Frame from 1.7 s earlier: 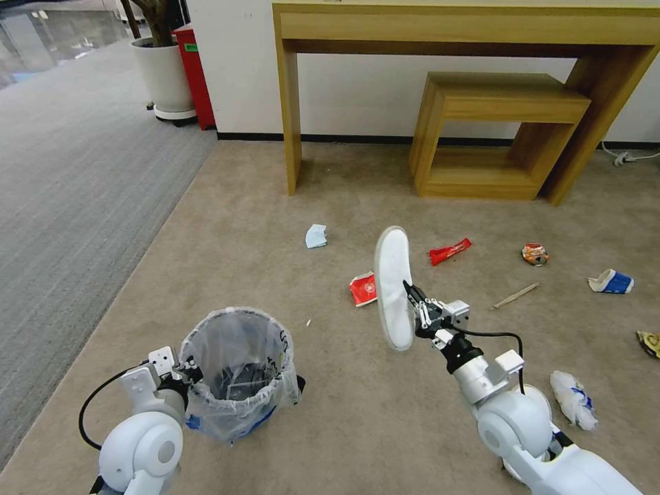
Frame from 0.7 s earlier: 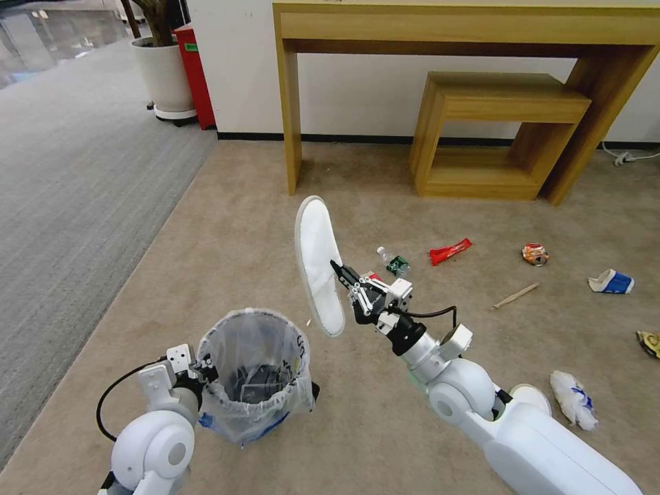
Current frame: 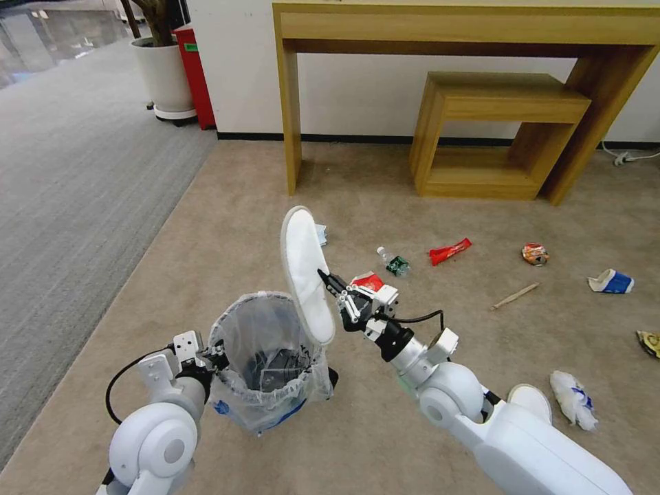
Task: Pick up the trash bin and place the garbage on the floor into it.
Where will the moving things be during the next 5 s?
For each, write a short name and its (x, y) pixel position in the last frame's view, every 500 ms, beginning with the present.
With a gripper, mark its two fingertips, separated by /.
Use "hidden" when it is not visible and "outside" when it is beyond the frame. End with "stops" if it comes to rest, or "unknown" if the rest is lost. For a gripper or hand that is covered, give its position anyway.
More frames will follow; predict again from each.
trash bin with plastic liner: (271, 361) (276, 367) (281, 372) (280, 366) (278, 367) (274, 365) (273, 362) (268, 367) (264, 367) (260, 365) (251, 365)
white slipper: (307, 274) (278, 279) (249, 283) (241, 293) (240, 308) (245, 319) (261, 359) (256, 364) (252, 364) (248, 363) (240, 363)
robot's left gripper: (221, 344)/(222, 344) (231, 345)/(232, 345) (233, 346)/(234, 345) (232, 343)/(234, 343) (231, 342)/(232, 341) (228, 341)/(229, 341) (224, 339)/(225, 339) (220, 345)/(221, 345) (216, 346)/(217, 346) (213, 345)/(214, 345) (206, 345)/(207, 345)
robot's right gripper: (321, 272)/(321, 272) (286, 274)/(286, 274) (259, 277)/(259, 277) (252, 291)/(252, 291) (252, 305)/(248, 309) (269, 299)/(248, 322) (286, 289)/(258, 320) (306, 258)/(277, 282) (380, 218)/(348, 228) (476, 214)/(436, 216) (528, 231)/(483, 229)

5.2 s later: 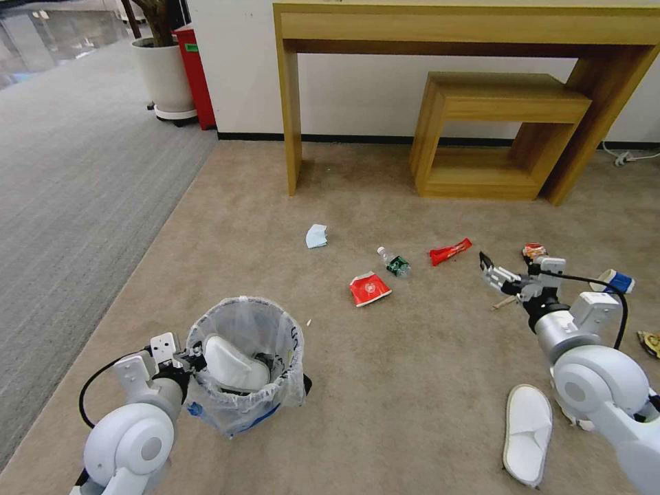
trash bin with plastic liner: (246, 365) (243, 364) (242, 364) (240, 364) (238, 365) (234, 364) (230, 363) (230, 362) (232, 362) (235, 361) (237, 360)
white slipper: (236, 363) (232, 363) (230, 363) (228, 363) (227, 364) (223, 364) (220, 363) (221, 362) (222, 362) stops
robot's left gripper: (200, 346)/(202, 345) (196, 345)/(197, 345) (195, 345)/(196, 345) (194, 350)/(195, 350) (192, 349)/(193, 349) (189, 347)/(190, 347) (183, 348)/(184, 347) (184, 346)/(185, 346) (184, 347)/(185, 346) (188, 344)/(189, 344) (190, 343)/(191, 343)
robot's right gripper: (527, 252)/(482, 249) (526, 305)/(482, 298) (538, 339)/(492, 326) (552, 352)/(507, 335) (581, 394)/(536, 372) (577, 428)/(534, 405) (569, 432)/(525, 408) (595, 445)/(549, 420) (577, 432)/(536, 412) (554, 429)/(526, 417) (530, 421)/(526, 420)

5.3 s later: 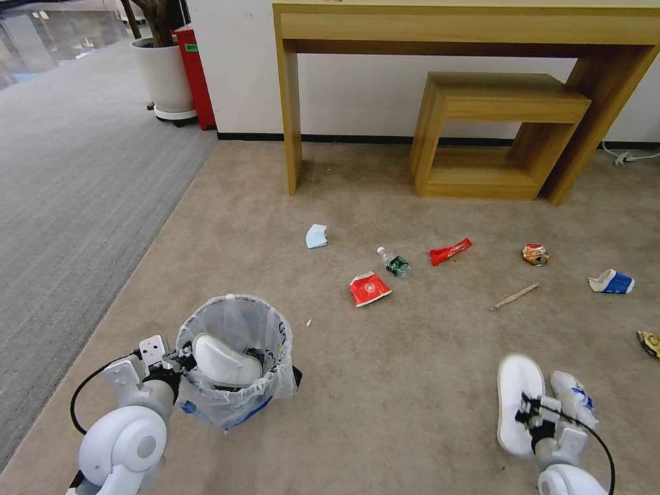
trash bin with plastic liner: (236, 361) (240, 367) (250, 369) (264, 366) (272, 364) (274, 364) (275, 364) (275, 363) (273, 361) (264, 360) (256, 361)
white slipper: (226, 360) (229, 366) (240, 368) (254, 364) (262, 361) (264, 360) (265, 360) (265, 359) (263, 357) (254, 358) (247, 359)
white slipper: (521, 405) (478, 326) (417, 286) (365, 276) (321, 275) (278, 280) (263, 301) (259, 323) (276, 345) (269, 344) (261, 346)
robot's left gripper: (190, 346)/(191, 345) (192, 350)/(193, 349) (204, 354)/(205, 354) (221, 341)/(222, 340) (223, 341)/(224, 341) (225, 339)/(227, 339) (227, 339)/(228, 339) (226, 338)/(227, 337) (224, 337)/(225, 336) (214, 336)/(215, 336) (213, 339)/(214, 339)
robot's right gripper: (525, 392)/(525, 392) (487, 311)/(487, 311) (413, 272)/(413, 272) (372, 277)/(372, 278) (328, 264)/(328, 264) (281, 279)/(281, 279) (260, 300)/(260, 301) (258, 309)/(258, 310) (273, 300)/(258, 323) (337, 239)/(304, 266) (431, 225)/(394, 233)

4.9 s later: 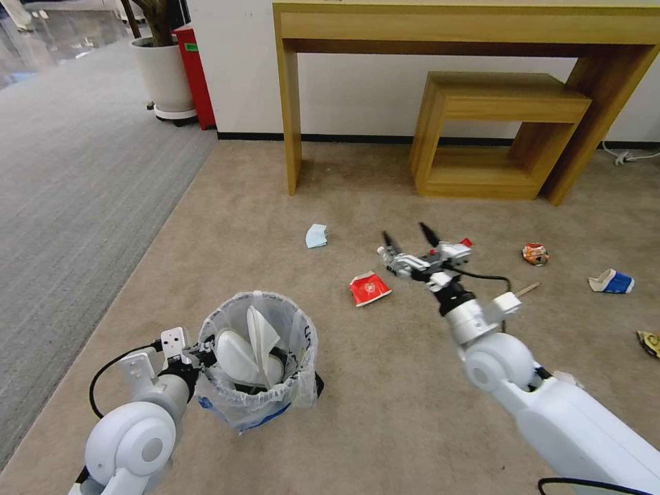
trash bin with plastic liner: (258, 361) (245, 363) (238, 368) (235, 366) (233, 362) stops
white slipper: (249, 359) (234, 360) (226, 363) (223, 361) (222, 359) stops
white slipper: (263, 345) (251, 351) (244, 357) (241, 354) (238, 351) stops
crushed red paper cup: (369, 289) (369, 289) (369, 289) (369, 293) (370, 300) (370, 300) (370, 302) (371, 309) (372, 316) (373, 324) (375, 337)
plastic bottle with green label: (394, 262) (394, 262) (394, 262) (395, 266) (396, 272) (396, 272) (397, 274) (398, 280) (398, 286) (401, 293) (404, 303)
robot's left gripper: (213, 339)/(214, 339) (200, 341)/(201, 340) (194, 343)/(195, 343) (191, 340)/(192, 340) stops
robot's right gripper: (422, 225)/(385, 234) (479, 236)/(439, 239) (502, 260)/(459, 261) (513, 291)/(469, 294) (510, 293)/(467, 296) (505, 294)/(461, 297) (501, 294)/(458, 298) (496, 294)/(455, 299) (491, 294)/(452, 299) (488, 294)/(450, 299) (486, 293)/(449, 298)

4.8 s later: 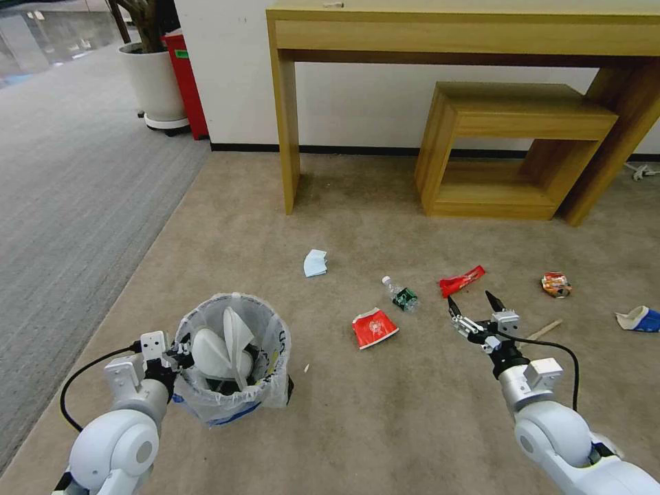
trash bin with plastic liner: (232, 359) (232, 359) (233, 358) (232, 357) (232, 345) (230, 337) (226, 340) (224, 345) (227, 349) (231, 353) (232, 355)
white slipper: (221, 356) (221, 356) (223, 356) (221, 354) (221, 342) (220, 334) (217, 338) (214, 343) (217, 346) (221, 351) (221, 352)
white slipper: (237, 349) (237, 348) (239, 348) (237, 345) (237, 332) (235, 324) (232, 329) (229, 333) (230, 337) (234, 341) (235, 342)
crushed red paper cup: (374, 328) (376, 350) (379, 368) (380, 384) (382, 391) stops
plastic bottle with green label: (402, 296) (406, 313) (409, 328) (411, 339) (413, 345) stops
robot's left gripper: (188, 337)/(189, 337) (188, 337)/(189, 337) (189, 337)/(190, 337) (189, 336)/(190, 336) (186, 325)/(187, 325) (181, 315)/(182, 315) (180, 320)/(181, 319) (175, 327)/(177, 326) (182, 331)/(183, 330) (186, 334)/(187, 334) (186, 337)/(187, 336)
robot's right gripper: (487, 294)/(449, 299) (485, 294)/(448, 299) (486, 294)/(449, 299) (486, 295)/(449, 300) (484, 298)/(445, 303) (482, 298)/(443, 304) (480, 295)/(438, 302) (475, 314)/(434, 317) (440, 373)/(402, 367) (420, 385)/(386, 369) (383, 393)/(353, 374)

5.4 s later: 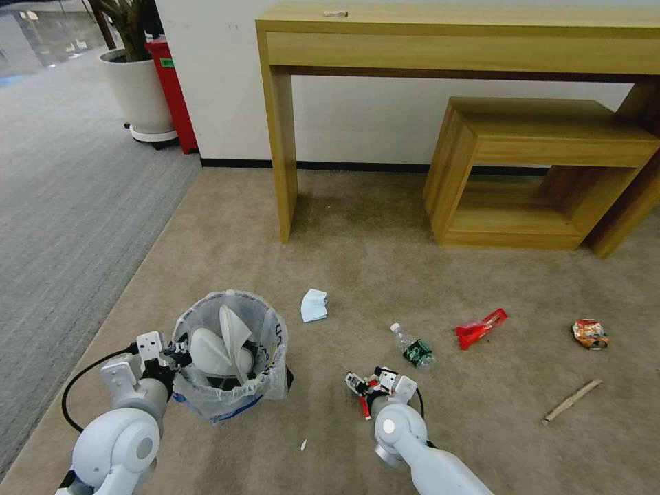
trash bin with plastic liner: (232, 356) (232, 355) (234, 356) (233, 356) (235, 358) (237, 361) (243, 359) (244, 354) (245, 350) (243, 354) (242, 355)
white slipper: (221, 353) (221, 353) (223, 354) (223, 354) (223, 356) (225, 358) (231, 356) (233, 351) (234, 346) (231, 352) (230, 353)
white slipper: (235, 343) (234, 342) (237, 344) (236, 344) (237, 347) (240, 349) (246, 348) (247, 344) (249, 339) (240, 345) (239, 346)
crushed red paper cup: (383, 393) (381, 389) (387, 387) (403, 382) (397, 323) (346, 281) (294, 287) (276, 314) (257, 340) (251, 359) (249, 359)
robot's left gripper: (186, 337)/(187, 337) (186, 336)/(187, 336) (188, 337)/(190, 337) (188, 337)/(189, 337) (188, 340)/(189, 339) (191, 342)/(192, 342) (199, 339)/(200, 339) (199, 334)/(200, 333) (200, 331)/(201, 330) (197, 335)/(198, 335) (198, 336)/(199, 336)
robot's right gripper: (377, 391)/(350, 373) (376, 387)/(355, 374) (379, 383)/(374, 380) (397, 383)/(397, 383) (400, 332)/(400, 332) (357, 298)/(357, 298) (296, 312)/(296, 312) (270, 341)/(270, 342) (276, 352)/(270, 360) (299, 312)/(277, 333) (385, 286)/(353, 290)

